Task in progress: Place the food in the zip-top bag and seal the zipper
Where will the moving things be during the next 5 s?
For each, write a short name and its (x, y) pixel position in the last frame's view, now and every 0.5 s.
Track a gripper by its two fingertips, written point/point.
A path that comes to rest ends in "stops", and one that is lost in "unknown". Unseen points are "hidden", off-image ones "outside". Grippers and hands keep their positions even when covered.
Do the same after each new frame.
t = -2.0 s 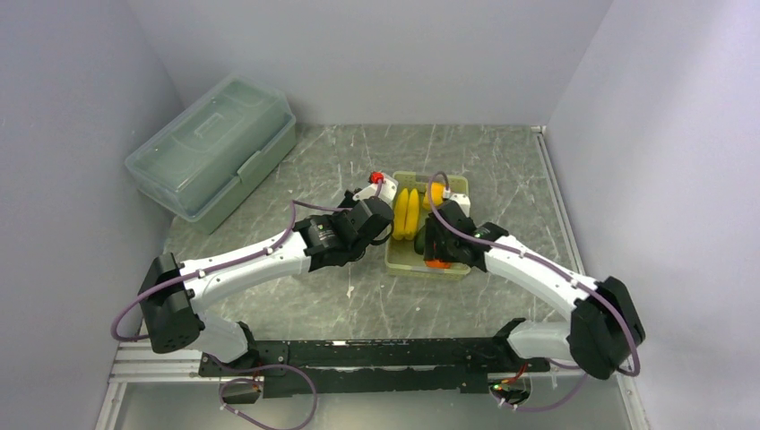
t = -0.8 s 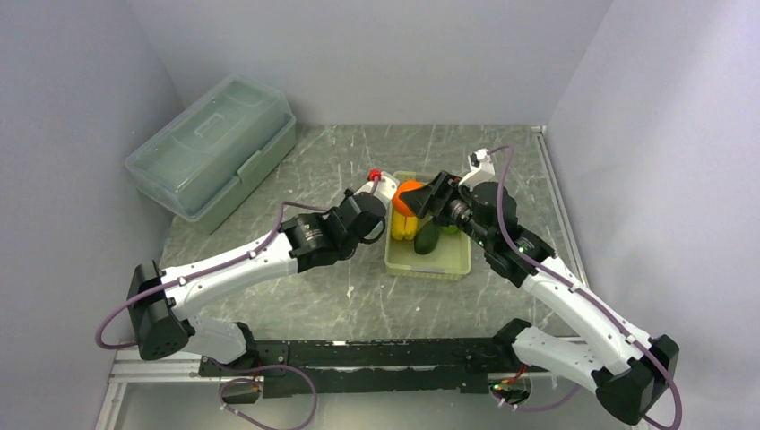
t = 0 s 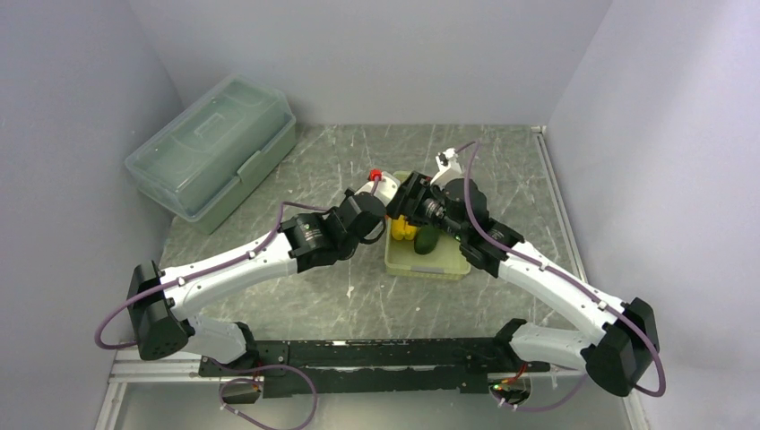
dark green avocado: (425, 239) (425, 239) (425, 239) (425, 239) (425, 239) (425, 239) (425, 239) (425, 239) (425, 239) (428, 233) (424, 220)
robot's right gripper: (375, 200)/(391, 204) (366, 218)/(387, 219) (363, 217)/(394, 217) (374, 212)/(405, 212) (402, 218)/(435, 217) (426, 220)/(459, 226) (421, 226)/(448, 234) (420, 228)/(442, 237) (418, 233)/(438, 241) (423, 232)/(439, 239) (424, 216)/(439, 223)

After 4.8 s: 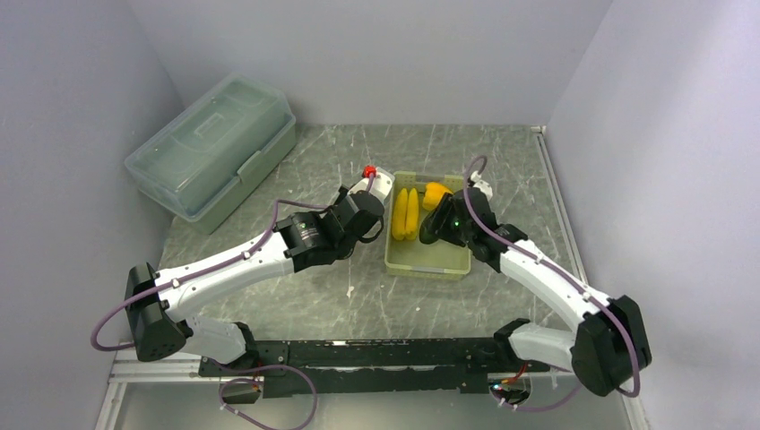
dark green avocado: (431, 228) (413, 207) (401, 195) hidden hidden hidden hidden (370, 227) stops
robot's right gripper: (427, 223)/(444, 230) (409, 200)/(424, 205) (391, 194)/(405, 199) (378, 194)/(392, 199) (369, 197)/(384, 202) (369, 211)/(386, 214) (368, 213)/(393, 218) (376, 209)/(402, 213) (403, 204)/(430, 208) (430, 204)/(460, 209) (437, 210)/(466, 214)

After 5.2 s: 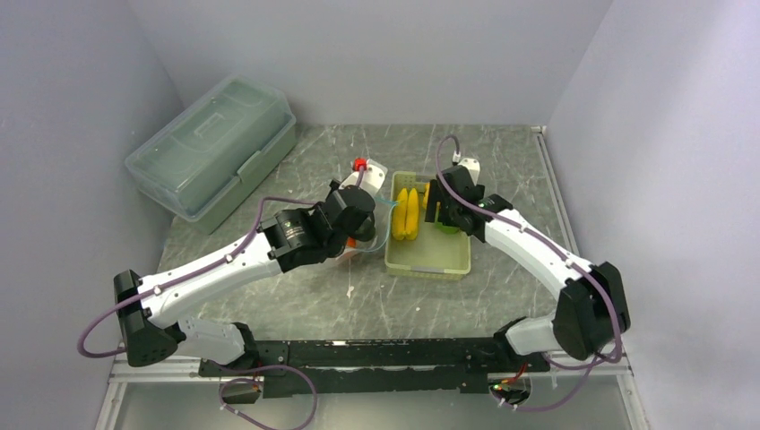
orange fruit: (348, 241) hidden (329, 242) stops
bright green round fruit: (448, 222) (448, 222) (447, 222) (447, 220) (449, 207) (436, 196) (407, 198) (385, 202) (372, 207) (357, 221) (346, 235)
clear zip-top bag: (359, 233) (352, 229) (346, 226) (346, 226) (346, 226) (346, 226) (345, 227) (343, 228) stops
robot's right gripper: (433, 213)/(462, 216) (433, 208)/(462, 211) (434, 213)/(462, 214) (440, 215)/(458, 215) (442, 199)/(462, 200) (436, 188)/(456, 190) (404, 193)/(421, 192) (380, 198)/(396, 196) (365, 200)/(381, 199) (356, 206)/(379, 204) (366, 200)/(392, 198)

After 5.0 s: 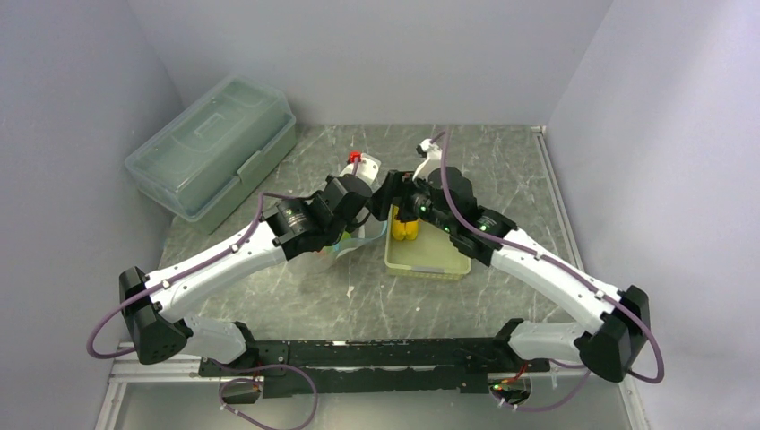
yellow bell pepper: hidden hidden (438, 200) (438, 200) (438, 200) (440, 200) (441, 199) (443, 202) (444, 201) (431, 196) (438, 231)
robot's right gripper: (365, 201)/(391, 198) (392, 192)/(421, 191) (424, 192)/(456, 193) (429, 200)/(460, 198) (423, 195)/(454, 191) (424, 200)/(453, 194) (426, 199)/(449, 193) (432, 196)/(449, 193) (437, 194)/(455, 192) (425, 192)/(441, 189) (415, 196)/(423, 193)

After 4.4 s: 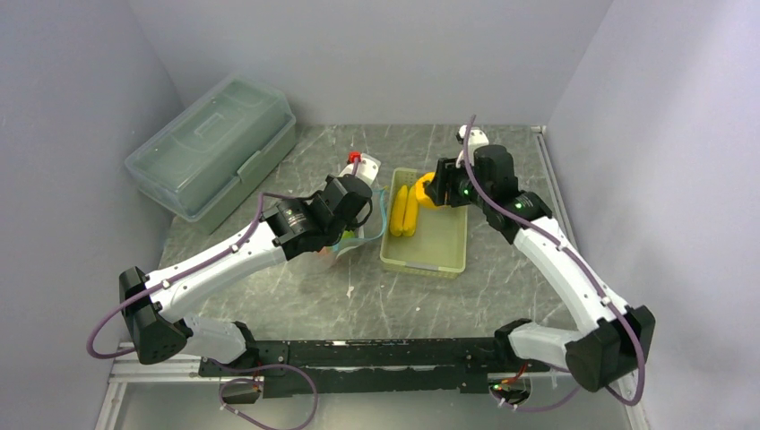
yellow bell pepper: (430, 191) (437, 227) (441, 253) (434, 251) (432, 251) (432, 251) (433, 251) (437, 227) (404, 210) (379, 206) (368, 213)
robot's right gripper: (427, 190)/(444, 187) (415, 196)/(423, 193) (419, 196)/(434, 193) (415, 217)/(440, 213) (421, 243)/(451, 238) (416, 252)/(447, 249) (418, 252)/(446, 250) (419, 224)/(448, 223) (392, 216)/(417, 211) (367, 213)/(388, 208) (355, 216)/(377, 213)

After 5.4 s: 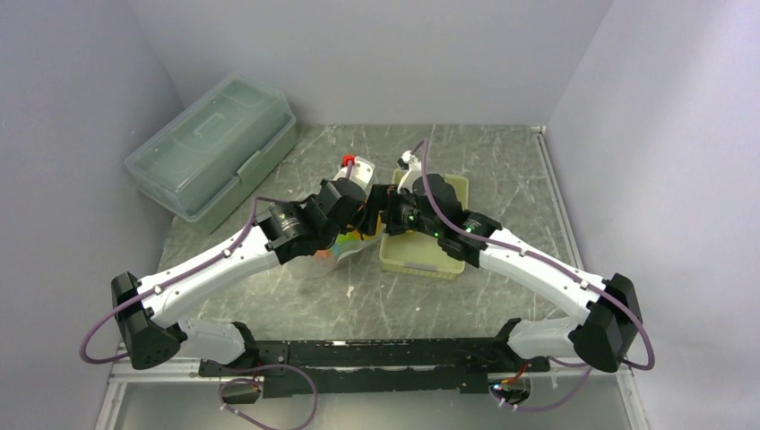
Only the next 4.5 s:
robot's right gripper: (350, 220)/(376, 217) (354, 214)/(382, 211) (382, 208)/(413, 205) (405, 214)/(440, 211) (416, 219)/(445, 213) (400, 224)/(422, 214) (395, 220)/(411, 210) (396, 226)/(408, 218) (399, 225)/(404, 221) (403, 220)/(405, 218)

